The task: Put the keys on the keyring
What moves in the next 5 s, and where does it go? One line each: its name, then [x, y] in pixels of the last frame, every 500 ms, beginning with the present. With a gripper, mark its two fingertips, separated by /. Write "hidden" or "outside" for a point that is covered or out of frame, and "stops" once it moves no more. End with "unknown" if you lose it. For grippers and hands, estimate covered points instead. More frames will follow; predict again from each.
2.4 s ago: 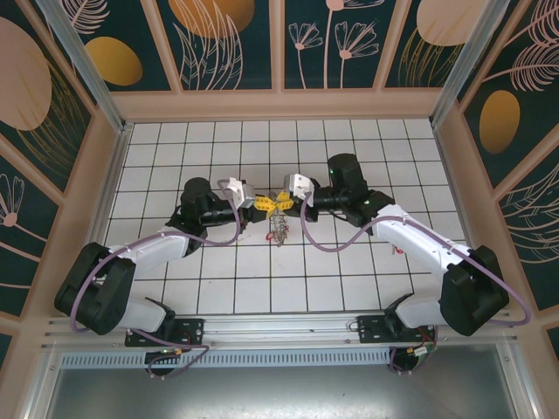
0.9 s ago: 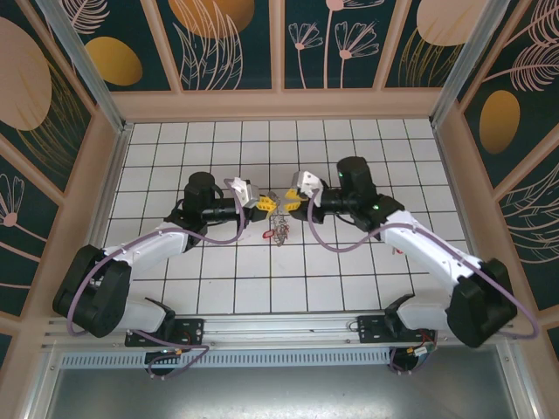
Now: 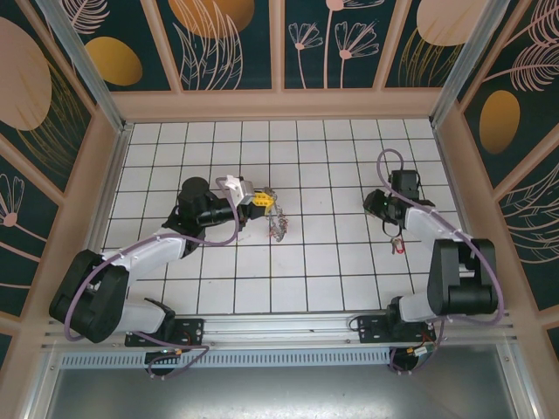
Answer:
robot's right gripper: [369, 203]/[376, 207] [364, 206]/[371, 210] [365, 207]/[370, 209] [365, 210]/[370, 212] [354, 211]/[354, 211] [333, 219]/[336, 219] [330, 201]/[350, 204] [340, 188]/[361, 193] [331, 214]/[341, 216] [333, 221]/[340, 222] [334, 221]/[337, 222]

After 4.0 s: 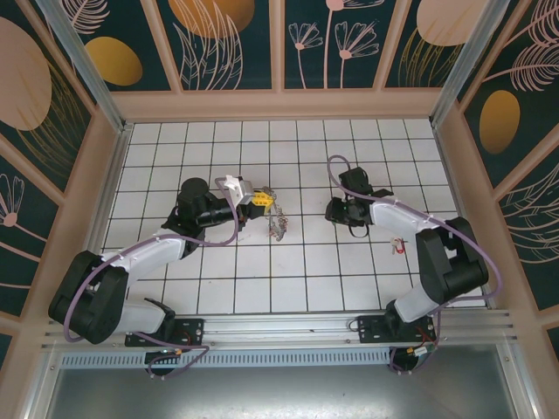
key with green tag: hidden hidden hidden hidden hidden hidden [322, 209] [314, 205] [296, 211] [285, 212] [280, 210]
robot's right gripper: [331, 214]/[341, 217] [333, 221]/[340, 222] [334, 221]/[337, 222] [334, 221]/[337, 221] [334, 220]/[336, 221] [333, 218]/[333, 218] [333, 187]/[333, 187] [315, 201]/[315, 201] [294, 211]/[294, 210] [286, 211]/[286, 211] [282, 206]/[282, 205]

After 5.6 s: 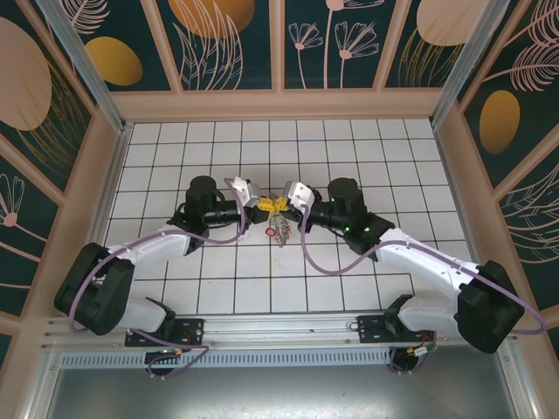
key with green tag: [275, 207] [276, 201] [277, 195] stops
robot's right gripper: [277, 204]/[277, 204] [281, 196]/[281, 196] [280, 192]/[280, 192] [278, 193]/[278, 193] [276, 193]/[276, 193] [277, 192]/[277, 192] [279, 193]/[279, 193] [277, 194]/[277, 194] [274, 197]/[274, 197] [277, 197]/[277, 197] [279, 194]/[279, 194]

